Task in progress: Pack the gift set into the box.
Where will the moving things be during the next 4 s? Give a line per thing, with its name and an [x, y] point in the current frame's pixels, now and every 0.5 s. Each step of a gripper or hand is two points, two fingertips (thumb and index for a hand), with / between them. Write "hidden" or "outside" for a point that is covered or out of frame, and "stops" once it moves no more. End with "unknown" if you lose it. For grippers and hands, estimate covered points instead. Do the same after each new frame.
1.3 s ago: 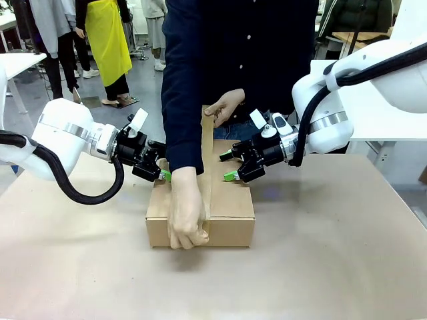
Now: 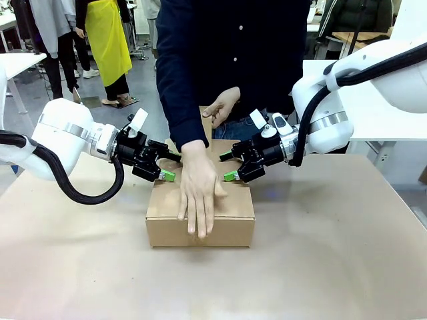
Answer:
hand on the left: [225, 195]/[209, 233] [223, 162]/[209, 194] [221, 135]/[210, 165] [218, 126]/[210, 148] [211, 135]/[207, 145] [207, 131]/[204, 147] outside outside [164, 151]/[161, 160]
hand on the right: [204, 115]/[213, 127] [204, 115]/[212, 129] [205, 118]/[212, 133] [213, 131]/[217, 141] [220, 134]/[227, 141] [226, 141]/[232, 148] [233, 147]/[238, 157] [237, 148]/[242, 159] [233, 145]/[237, 157]
robot's left gripper: [175, 179]/[181, 161] [175, 179]/[181, 161] [175, 179]/[181, 161] [175, 179]/[181, 161] [175, 179]/[181, 161] [175, 178]/[181, 159] [110, 153]/[117, 126] [91, 154]/[99, 126] [97, 153]/[104, 125]
robot's right gripper: [220, 161]/[224, 177] [220, 161]/[224, 178] [220, 161]/[224, 178] [220, 161]/[224, 178] [220, 161]/[224, 178] [227, 151]/[230, 169] [322, 118]/[318, 141] [334, 120]/[329, 141] [332, 118]/[327, 141]

